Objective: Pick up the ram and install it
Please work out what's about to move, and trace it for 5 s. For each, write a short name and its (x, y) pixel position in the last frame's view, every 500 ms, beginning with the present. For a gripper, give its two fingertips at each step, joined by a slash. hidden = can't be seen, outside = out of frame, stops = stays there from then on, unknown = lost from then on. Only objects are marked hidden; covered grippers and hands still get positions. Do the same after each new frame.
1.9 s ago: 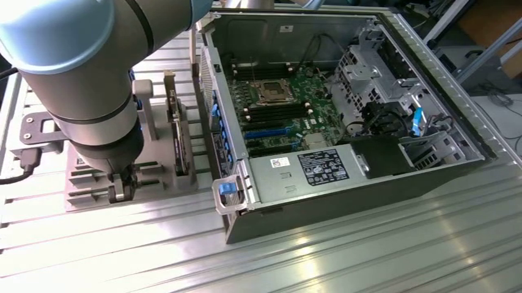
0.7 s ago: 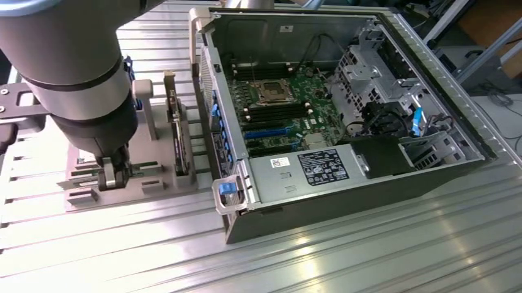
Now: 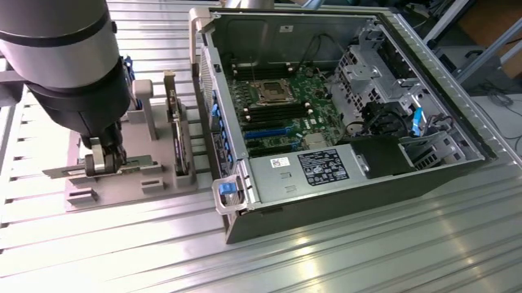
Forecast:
green RAM stick: (98, 167) (94, 162) (91, 158) (89, 155) (87, 151) (87, 151) (86, 150) (85, 149) (82, 145) (79, 141) (76, 137)
gripper: (90, 186)/(90, 187) (85, 179)/(85, 180) (82, 173)/(81, 174) (78, 168)/(77, 169) (77, 166)/(76, 167) (77, 166)/(76, 167) (76, 166)/(76, 167) (75, 163)/(74, 164) (72, 160)/(72, 161) (69, 154)/(68, 155) (65, 149)/(64, 150)

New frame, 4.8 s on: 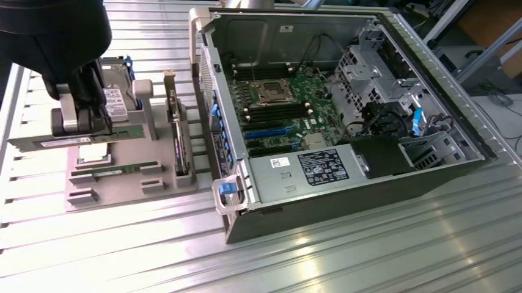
green RAM stick: (77, 138) (74, 134) (74, 131) (87, 129) (106, 128) (127, 125) (146, 124) (164, 122) (184, 120) (205, 118) (226, 115)
gripper: (66, 151)/(66, 152) (61, 144)/(61, 145) (61, 143)/(61, 144) (70, 143)/(70, 144) (86, 144)/(86, 145) (103, 144)/(102, 145) (117, 144)/(117, 145) (136, 145)/(136, 146) (152, 145)/(152, 146) (174, 145)/(174, 146) (201, 145)/(201, 146)

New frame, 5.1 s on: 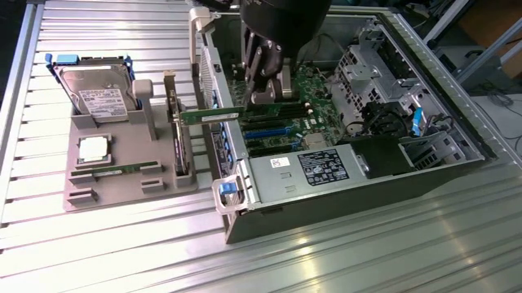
green RAM stick: (231, 115) (238, 105) (243, 101) (248, 100) (263, 99) (271, 98) (278, 98) (287, 97) (293, 96) (297, 95) (300, 95)
gripper: (205, 144)/(205, 145) (217, 140)/(217, 141) (219, 134)/(219, 135) (226, 134)/(226, 135) (243, 134)/(243, 135) (249, 134)/(249, 135) (256, 135)/(256, 136) (268, 135)/(268, 136) (277, 135)/(278, 136) (284, 135)/(284, 136) (285, 135)/(285, 136)

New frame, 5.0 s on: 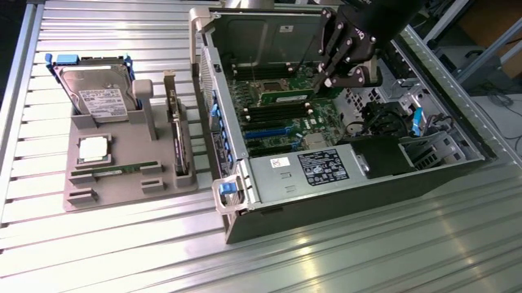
green RAM stick: (300, 95) (300, 96) (298, 96) (297, 94) (294, 87) (292, 80) (290, 75) (288, 71) (287, 67) (285, 63) (294, 63)
gripper: (285, 135)/(285, 136) (285, 136)/(285, 137) (285, 136)/(285, 137) (284, 133)/(284, 134) (284, 130)/(284, 131) (283, 124)/(283, 125) (281, 115)/(282, 116) (281, 113)/(281, 114) (281, 110)/(281, 110) (281, 105)/(281, 106) (292, 105)/(292, 106)

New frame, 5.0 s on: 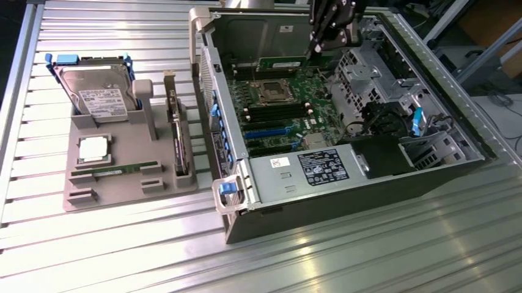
green RAM stick: (294, 63) (297, 63) (299, 63) (299, 63) (297, 67) (295, 72) (293, 76) (292, 81) (291, 82) stops
gripper: (292, 105)/(292, 106) (298, 106)/(298, 106) (298, 106)/(298, 106) (298, 106)/(298, 106) (297, 109)/(297, 110) (295, 116)/(296, 117) (294, 121)/(295, 122) (294, 125)/(294, 126) (293, 127)/(293, 128) stops

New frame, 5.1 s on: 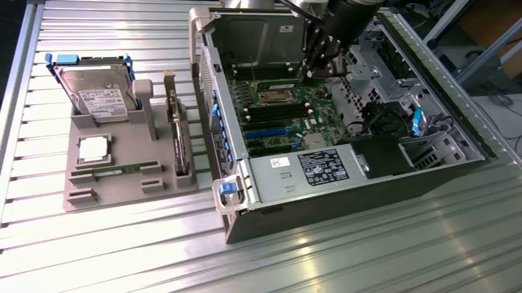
green RAM stick: (290, 85) (289, 86) (289, 88) (289, 91) (289, 93) (288, 94) (288, 96) (287, 97) (286, 99) (285, 101) (284, 103)
gripper: (293, 130)/(293, 130) (292, 132)/(292, 133) (293, 134)/(293, 135) (294, 135)/(294, 136) (294, 139)/(294, 140) (294, 140)/(294, 141) (293, 143)/(293, 144) (293, 143)/(293, 144) (293, 145)/(293, 145) (292, 148)/(292, 149) (291, 151)/(291, 152)

